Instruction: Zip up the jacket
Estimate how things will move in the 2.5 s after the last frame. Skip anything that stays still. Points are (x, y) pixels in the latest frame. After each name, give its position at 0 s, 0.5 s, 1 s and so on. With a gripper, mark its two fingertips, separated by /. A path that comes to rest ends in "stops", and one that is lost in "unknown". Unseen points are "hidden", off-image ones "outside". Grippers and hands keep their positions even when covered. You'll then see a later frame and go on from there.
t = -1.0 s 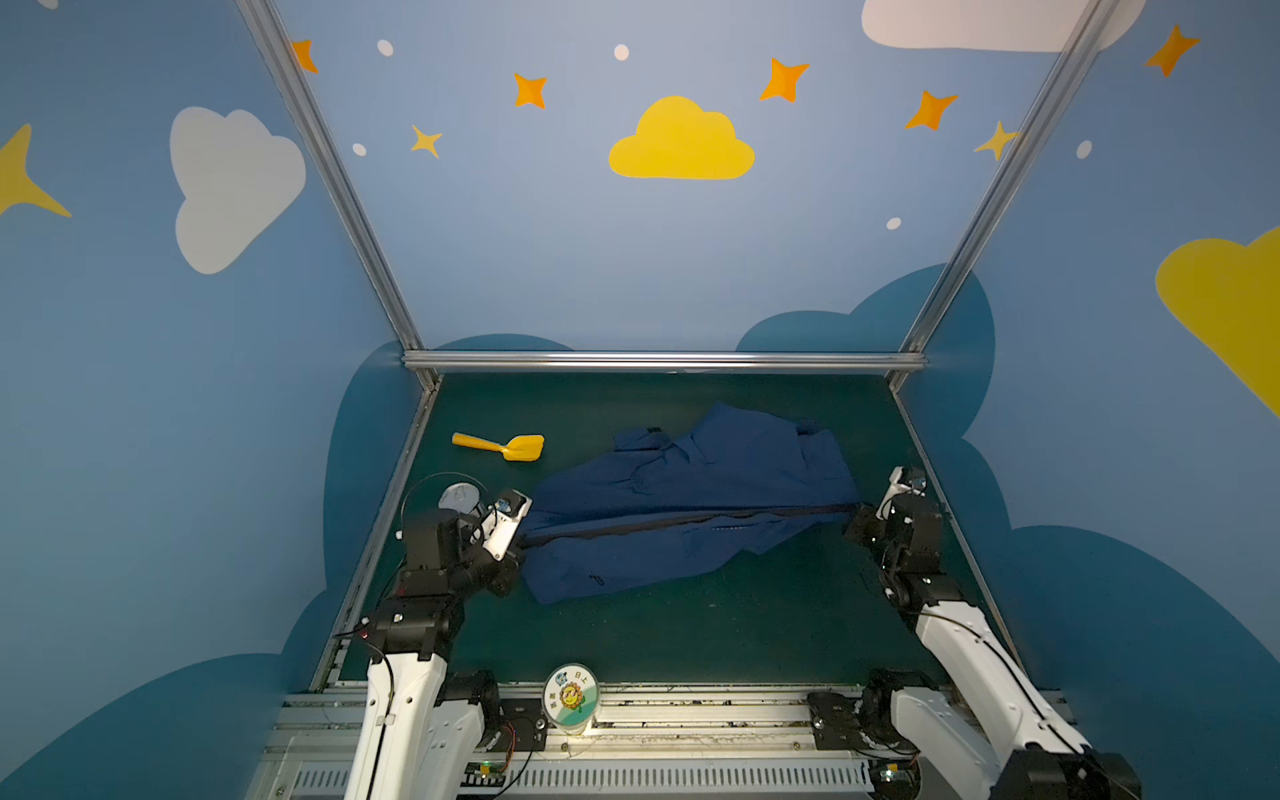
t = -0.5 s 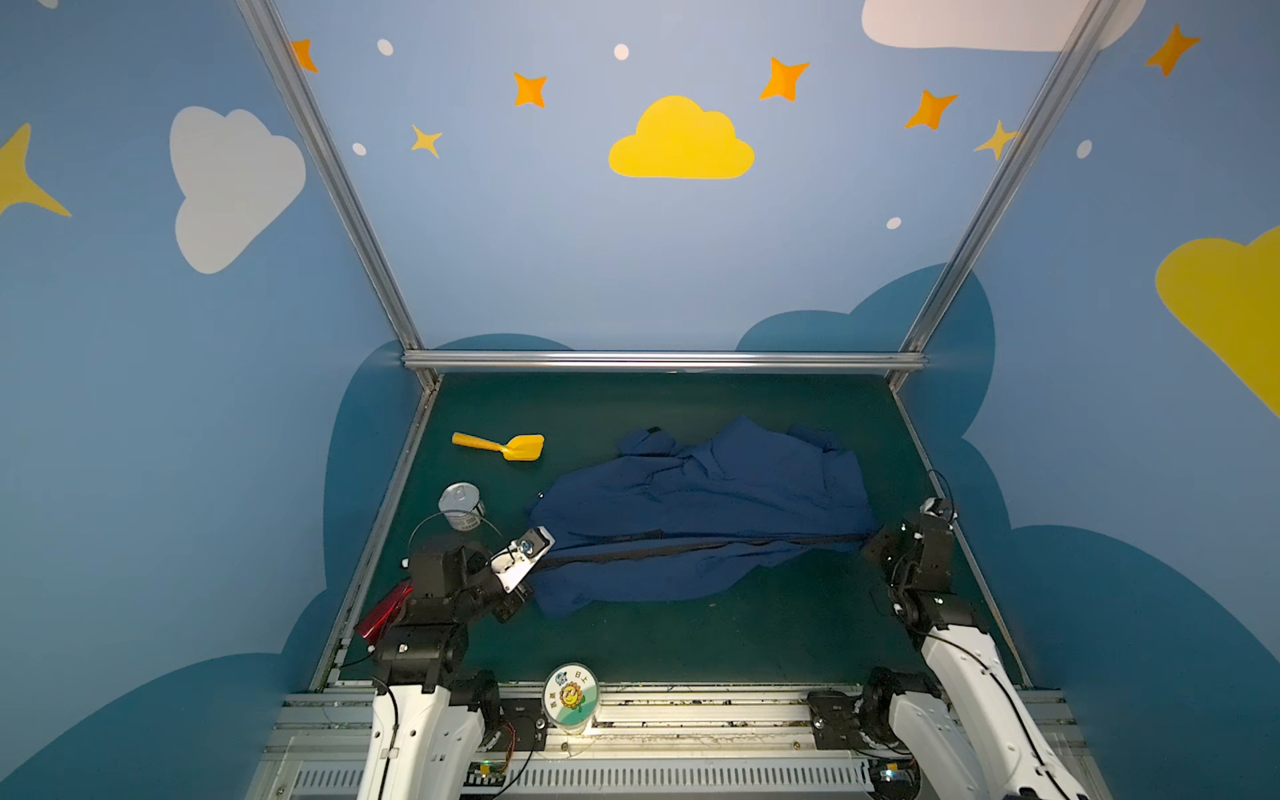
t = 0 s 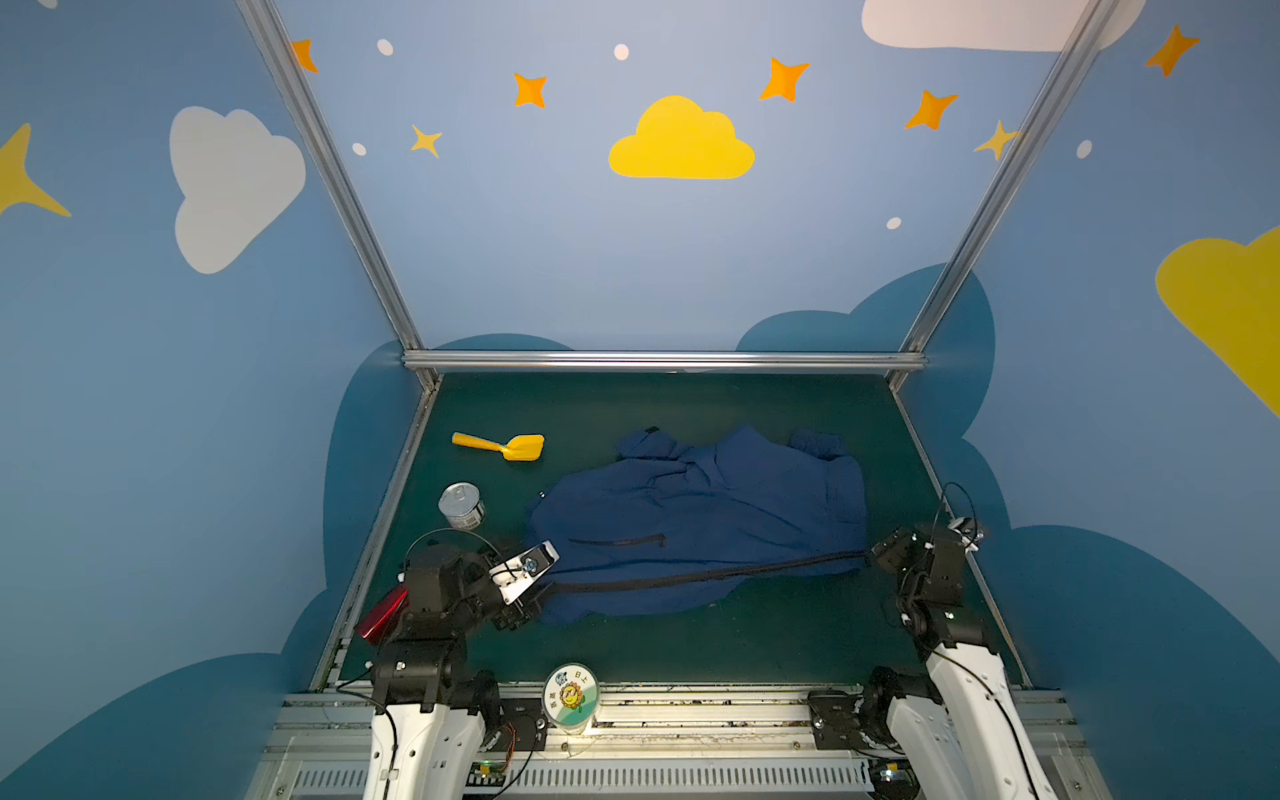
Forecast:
navy blue jacket: (696, 522) (692, 528) (681, 538) (677, 538) stops
left gripper: (544, 594)/(542, 586) (530, 575)/(539, 544) (529, 545)/(535, 504) (533, 540)/(540, 501) (538, 525)/(540, 493) (544, 522)/(548, 490)
right gripper: (868, 558)/(872, 550) (880, 540)/(896, 518) (856, 530)/(871, 509) (827, 527)/(838, 504) (809, 521)/(817, 497) (808, 512)/(816, 486)

